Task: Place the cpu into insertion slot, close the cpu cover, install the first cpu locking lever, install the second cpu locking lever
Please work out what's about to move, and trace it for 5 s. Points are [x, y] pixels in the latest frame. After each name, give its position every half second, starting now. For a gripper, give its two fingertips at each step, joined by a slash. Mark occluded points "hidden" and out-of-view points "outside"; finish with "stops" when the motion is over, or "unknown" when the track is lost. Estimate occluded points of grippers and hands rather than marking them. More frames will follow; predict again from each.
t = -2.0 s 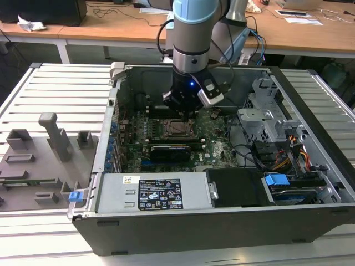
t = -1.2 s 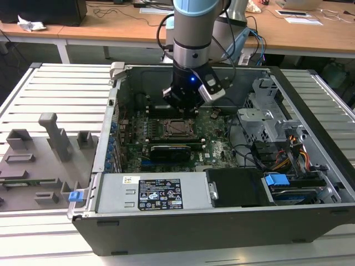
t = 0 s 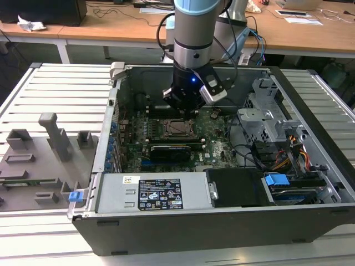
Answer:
gripper: [187, 119]/[186, 119] [187, 118]/[187, 118] [187, 119]/[187, 119] [187, 120]/[187, 120] [187, 122]/[187, 122] [187, 123]/[187, 123] [188, 126]/[188, 126] [187, 127]/[187, 127] [187, 130]/[187, 130] [182, 131]/[182, 131] [173, 132]/[173, 132]

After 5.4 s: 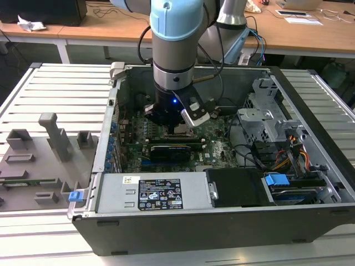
gripper: [172, 133]/[172, 133] [169, 133]/[169, 133] [169, 133]/[168, 133] [169, 134]/[169, 134] [168, 136]/[168, 136] [168, 137]/[168, 138] [168, 139]/[168, 139] [167, 139]/[167, 139] [165, 138]/[164, 138] stops

